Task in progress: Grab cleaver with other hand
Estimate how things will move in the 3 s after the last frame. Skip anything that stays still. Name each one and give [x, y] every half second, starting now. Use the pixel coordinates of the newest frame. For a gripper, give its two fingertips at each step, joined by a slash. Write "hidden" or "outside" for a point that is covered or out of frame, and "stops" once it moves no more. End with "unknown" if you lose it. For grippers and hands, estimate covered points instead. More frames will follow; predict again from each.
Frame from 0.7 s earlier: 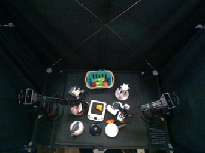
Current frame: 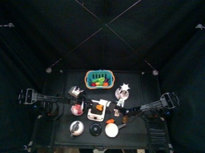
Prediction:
white toy cleaver: [105, 103] [103, 104] [103, 104] [103, 104] [103, 104] [103, 104] [101, 105]
robot's left gripper: [94, 103]/[94, 108] [98, 98]/[99, 103] [100, 98]/[101, 102] [100, 99]/[101, 103] [100, 101]/[101, 105] [100, 103]/[100, 104] [99, 103]/[100, 105]
robot's right gripper: [113, 106]/[113, 103] [111, 106]/[112, 103] [110, 105]/[111, 103] [111, 106]/[111, 103] [111, 105]/[111, 103] [110, 106]/[111, 103] [107, 111]/[109, 105]

